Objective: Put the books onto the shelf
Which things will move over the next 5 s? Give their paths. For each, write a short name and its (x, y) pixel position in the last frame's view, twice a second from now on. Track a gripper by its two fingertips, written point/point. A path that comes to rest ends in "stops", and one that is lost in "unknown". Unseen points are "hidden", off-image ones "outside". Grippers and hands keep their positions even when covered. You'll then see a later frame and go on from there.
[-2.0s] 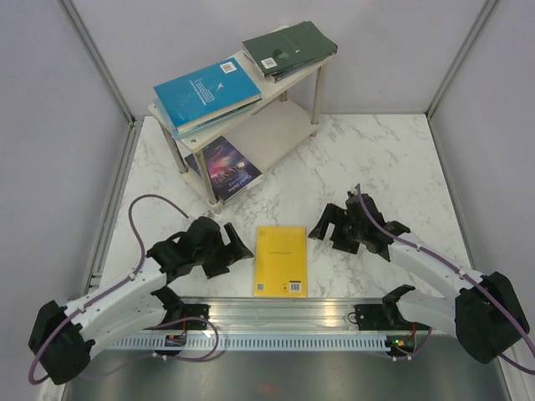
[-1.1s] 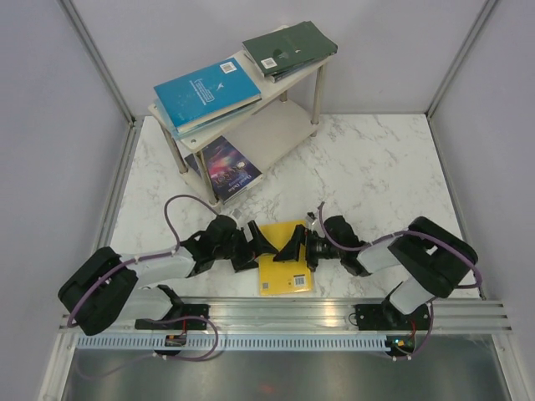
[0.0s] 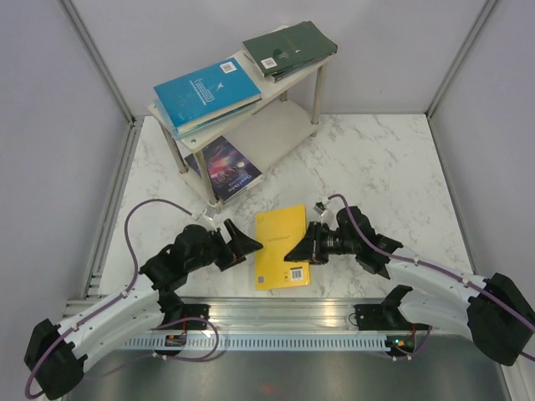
yellow book: (282, 247) (273, 242) (271, 238) (259, 229) (249, 221) (251, 212) (257, 203) (263, 191) (263, 152) (241, 156) (226, 162)
robot's left gripper: (246, 256)/(261, 245) (253, 242)/(261, 234) (259, 229)/(259, 228) (248, 221)/(248, 220) (237, 216)/(238, 215) (238, 206)/(238, 205) (242, 194)/(242, 192) (247, 209)/(252, 197) (216, 229)/(228, 212) (192, 241)/(203, 223) (177, 249)/(190, 231)
robot's right gripper: (286, 259)/(287, 260) (278, 254)/(278, 255) (277, 250)/(276, 251) (271, 234)/(274, 242) (274, 235)/(283, 252) (267, 220)/(270, 239) (267, 204)/(267, 213) (287, 187)/(286, 193) (273, 154)/(273, 158) (234, 165)/(235, 169) (231, 167)/(236, 180)

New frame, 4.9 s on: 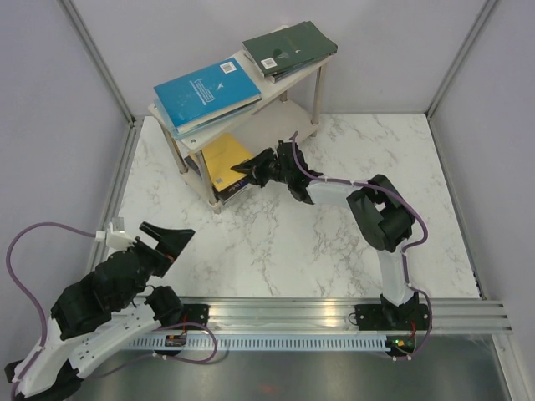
robot's left gripper: (180, 248)/(192, 230) (176, 250)/(189, 232) (177, 251)/(190, 232) (177, 234)/(203, 218) (165, 219)/(193, 210) (164, 207)/(190, 198) (168, 189)/(193, 184) (175, 192)/(201, 190) stops
robot's right gripper: (233, 169)/(234, 172) (229, 173)/(239, 192) (239, 204)/(254, 221) (275, 216)/(296, 215) (304, 206)/(329, 199) (311, 205)/(339, 197) (313, 212)/(341, 205) (323, 211)/(351, 206) (343, 211)/(373, 207) (369, 201)/(398, 204) (365, 192)/(393, 194)

